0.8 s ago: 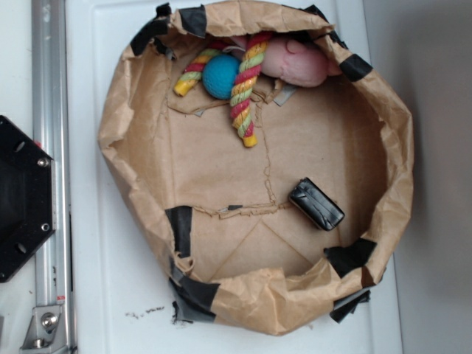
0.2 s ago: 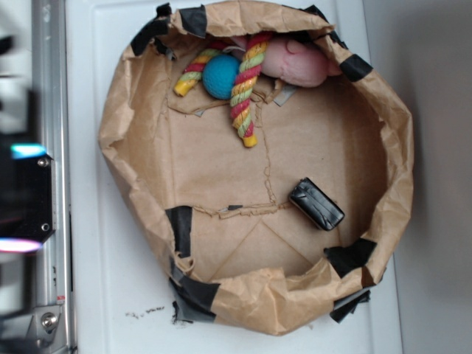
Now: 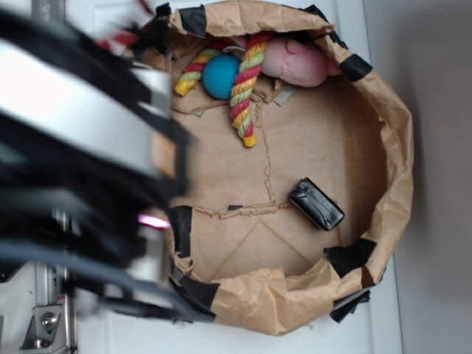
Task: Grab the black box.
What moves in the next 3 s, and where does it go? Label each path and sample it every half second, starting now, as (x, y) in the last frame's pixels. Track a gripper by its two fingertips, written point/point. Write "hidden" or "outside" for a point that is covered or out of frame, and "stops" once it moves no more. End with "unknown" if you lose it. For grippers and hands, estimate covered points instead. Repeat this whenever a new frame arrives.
robot gripper: (161, 133)/(153, 221) (199, 163)/(182, 246) (271, 131)/(249, 205) (304, 147)/(282, 210) (319, 151)/(298, 204) (309, 139)/(292, 181) (302, 131)/(288, 168)

